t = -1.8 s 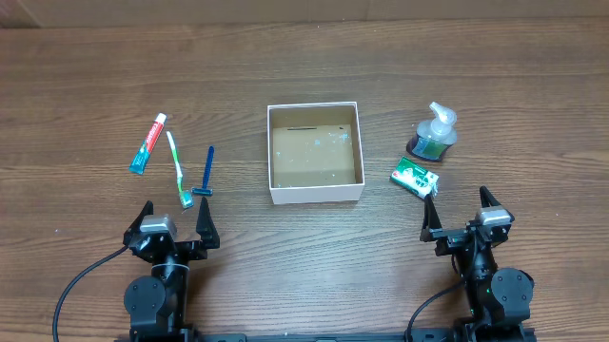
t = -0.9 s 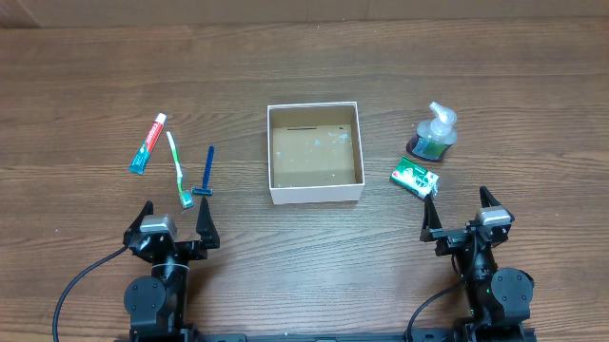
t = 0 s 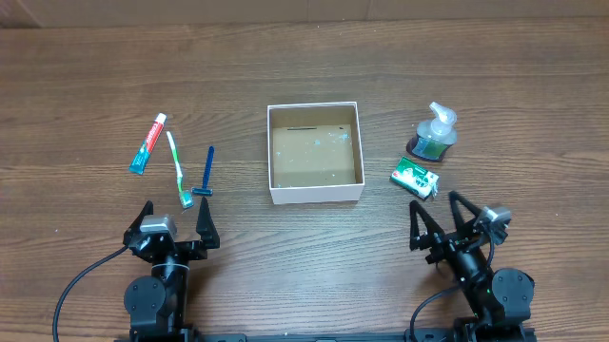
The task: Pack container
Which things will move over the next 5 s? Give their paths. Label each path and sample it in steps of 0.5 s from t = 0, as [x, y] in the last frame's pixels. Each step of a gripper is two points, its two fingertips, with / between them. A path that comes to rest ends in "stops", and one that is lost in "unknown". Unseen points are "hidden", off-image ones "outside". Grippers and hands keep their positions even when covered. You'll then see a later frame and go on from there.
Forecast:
clear soap pump bottle: [434, 135] [434, 135] [434, 135] [434, 135] [434, 135] [434, 135] [434, 138] [435, 141] [436, 124] [386, 129] [332, 137]
robot's right gripper: [410, 204]/[446, 195] [423, 198]/[469, 188] [419, 140]/[469, 138] [416, 123]/[464, 124] [421, 119]/[465, 120] [426, 108]/[451, 109] [429, 112]/[444, 112] [431, 113]/[443, 113] [444, 86]/[458, 86] [383, 84]/[396, 79] [295, 111]/[306, 103]

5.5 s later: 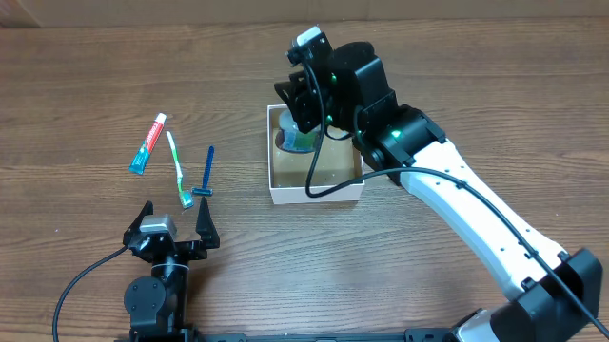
robot's right gripper: [279, 87]/[290, 80] [270, 91]/[281, 85] [272, 90]/[282, 83] [273, 86]/[283, 80] [263, 88]/[287, 73] [255, 78]/[292, 55] [368, 62]/[421, 67] [434, 100]/[481, 122] [417, 151]/[457, 173] [394, 164]/[433, 184] [397, 175]/[435, 196]

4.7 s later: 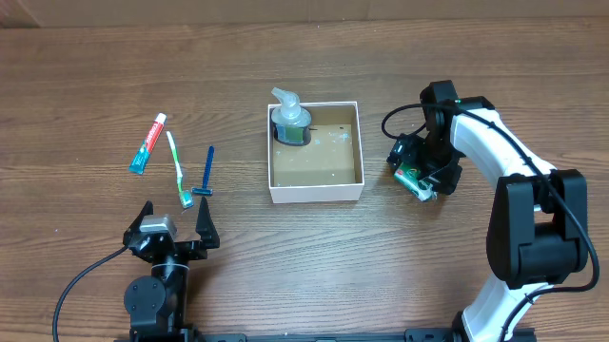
green wrapped soap bar: [416, 181] [424, 182] [427, 180] [412, 152] [373, 100] [334, 105] [335, 120] [333, 124] [332, 127] [332, 128] [330, 133]
robot's right gripper: [395, 169]/[434, 188] [398, 175]/[435, 196] [417, 184]/[425, 188] [419, 152]/[429, 156] [343, 103]/[353, 104] [324, 108]/[333, 109] [325, 123]/[334, 124] [323, 127]/[332, 127] stops

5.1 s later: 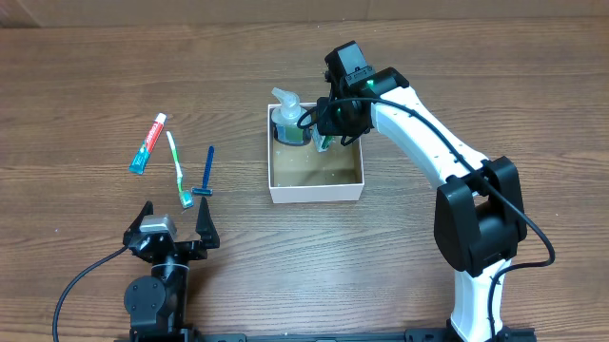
robot's left gripper: [151, 203]/[202, 199] [151, 203]/[202, 199] [151, 203]/[202, 199] [151, 203]/[202, 199] [151, 203]/[202, 199] [152, 203]/[202, 199] [147, 195]/[207, 202] [159, 179]/[211, 171] [182, 179]/[226, 170] [168, 155]/[210, 150] [197, 166]/[228, 166]
robot's right gripper: [320, 127]/[335, 127] [332, 107]/[352, 106] [355, 74]/[392, 74] [448, 43]/[500, 64] [470, 51]/[521, 75] stops

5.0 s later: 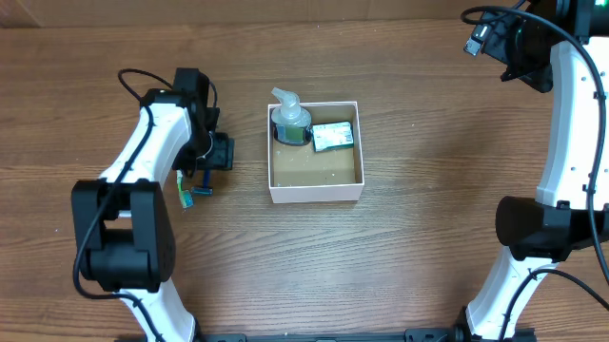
blue razor: [206, 173] [206, 173] [206, 173] [205, 173] [205, 179] [234, 159] [282, 135] [324, 172] stops
robot's left gripper: [197, 167]/[228, 167] [201, 169]/[229, 170] [202, 167]/[226, 169] [204, 166]/[212, 167] [207, 170]/[209, 170] [209, 127]/[211, 127] [310, 123]/[312, 125] [324, 141]/[327, 148] [313, 130]/[320, 142] [162, 110]/[214, 112] [151, 137]/[198, 129]

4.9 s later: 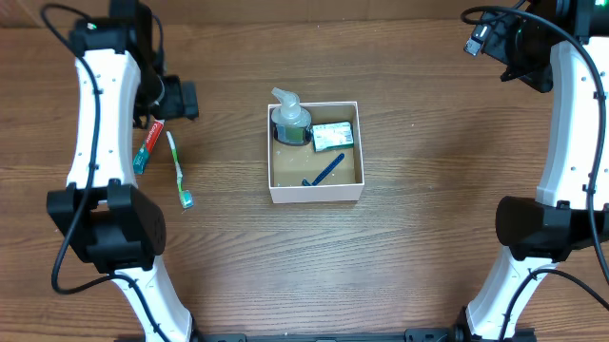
green and white toothbrush: [179, 171] [179, 171] [180, 171] [183, 170] [185, 167] [185, 158] [194, 143] [217, 121] [286, 125] [313, 141] [319, 152]
robot's left gripper: [144, 126]/[193, 118] [162, 168]/[204, 157] [169, 176]/[209, 163] [182, 164]/[188, 162] [189, 167]/[192, 166] [195, 177]/[195, 177] [180, 133]/[180, 133] [211, 107]/[212, 107] [299, 120]/[300, 120] [324, 132]/[324, 132] [324, 144]/[326, 146]

